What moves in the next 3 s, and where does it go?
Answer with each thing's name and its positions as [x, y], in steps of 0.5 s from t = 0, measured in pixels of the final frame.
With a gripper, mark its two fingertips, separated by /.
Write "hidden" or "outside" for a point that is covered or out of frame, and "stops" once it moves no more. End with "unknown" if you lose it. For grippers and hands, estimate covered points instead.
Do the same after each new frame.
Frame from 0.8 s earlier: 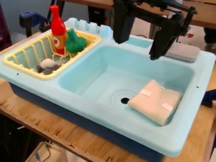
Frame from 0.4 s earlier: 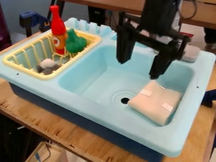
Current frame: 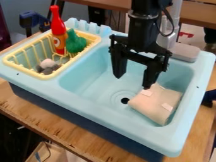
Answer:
folded beige cloth: [156, 102] [156, 102] [156, 102] [156, 103] [157, 104] [148, 115] [145, 117]
black robot gripper: [118, 77]/[145, 89] [125, 82]/[151, 93] [132, 86]/[156, 96] [138, 91]/[161, 102] [137, 94]/[161, 105] [126, 106]/[153, 116] [125, 101]/[154, 112]

